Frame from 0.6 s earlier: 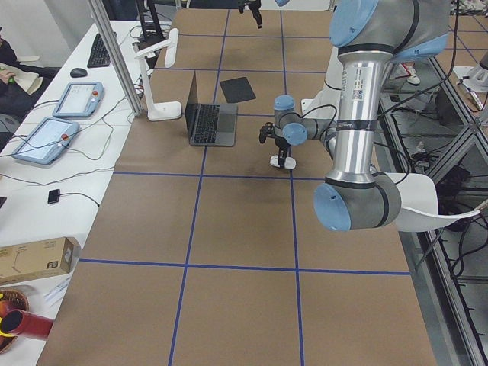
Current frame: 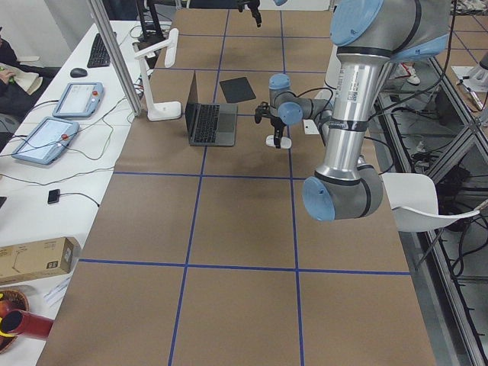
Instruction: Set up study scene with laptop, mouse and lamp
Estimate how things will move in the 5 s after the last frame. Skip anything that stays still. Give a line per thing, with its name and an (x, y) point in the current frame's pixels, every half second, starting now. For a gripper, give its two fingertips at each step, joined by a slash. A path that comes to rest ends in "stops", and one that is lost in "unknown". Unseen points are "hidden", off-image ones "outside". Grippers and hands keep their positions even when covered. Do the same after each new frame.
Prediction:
white computer mouse: (278, 142) (271, 121) (264, 100) (255, 86) (245, 77) (242, 81) (238, 86) (240, 91) stops
robot's left gripper: (278, 146)/(280, 138) (272, 125)/(273, 116) (265, 106)/(266, 98) (257, 89)/(257, 81) (246, 82)/(245, 75) (238, 84)/(237, 77) (239, 92)/(238, 85) (243, 94)/(242, 88) (243, 93)/(242, 83) (245, 89)/(245, 78) (245, 101)/(247, 90)
robot's right gripper: (260, 27)/(255, 17) (257, 20)/(252, 12) (258, 19)/(252, 11) (258, 20)/(253, 12) (259, 21)/(254, 14) (259, 22)/(254, 15) (259, 22)/(254, 15) (259, 22)/(254, 15) (259, 23)/(254, 16) (255, 22)/(251, 15) (252, 21)/(248, 14)

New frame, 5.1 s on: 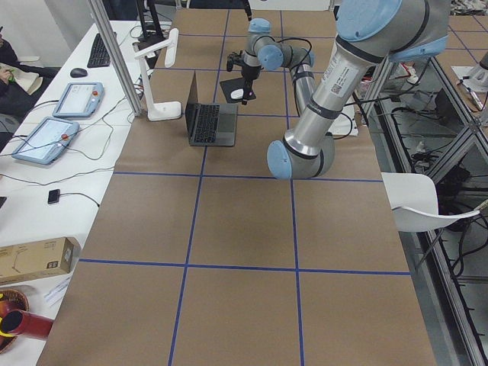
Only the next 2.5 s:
robot's left gripper: (244, 104)/(246, 93) (231, 132)/(236, 120) (218, 158)/(226, 144) (209, 187)/(219, 170) (195, 233)/(207, 211) (193, 279)/(205, 253)
robot's right gripper: (251, 21)/(248, 13) (248, 20)/(247, 12) (243, 22)/(243, 14) stops

